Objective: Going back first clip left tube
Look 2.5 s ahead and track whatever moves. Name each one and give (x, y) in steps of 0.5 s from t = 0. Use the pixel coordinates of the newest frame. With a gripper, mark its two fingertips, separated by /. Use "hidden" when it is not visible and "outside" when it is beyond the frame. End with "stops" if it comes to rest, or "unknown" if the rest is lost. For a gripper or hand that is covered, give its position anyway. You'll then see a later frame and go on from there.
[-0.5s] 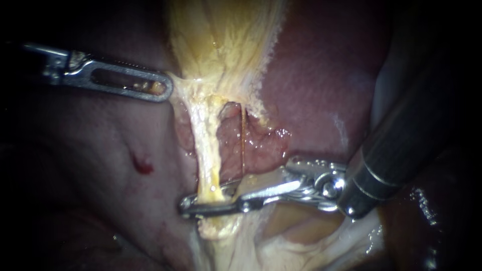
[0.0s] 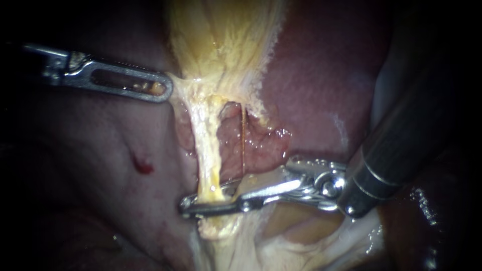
white surgical clip: (212, 203) (219, 194) (214, 188) (214, 188) (216, 190) (220, 193)
pale yellow duct: (209, 157) (215, 154) (212, 152) (212, 152) (216, 154) (224, 158)
left gripper: (172, 89)/(169, 85) (172, 90)/(170, 86) (172, 90)/(169, 86) (171, 90)/(169, 87) (183, 97)/(181, 93) (202, 106)/(200, 102)
right gripper: (184, 200)/(182, 212) (198, 190)/(198, 225) (230, 154)/(231, 193) (270, 137)/(272, 181) (284, 132)/(288, 179) (286, 132)/(291, 179)

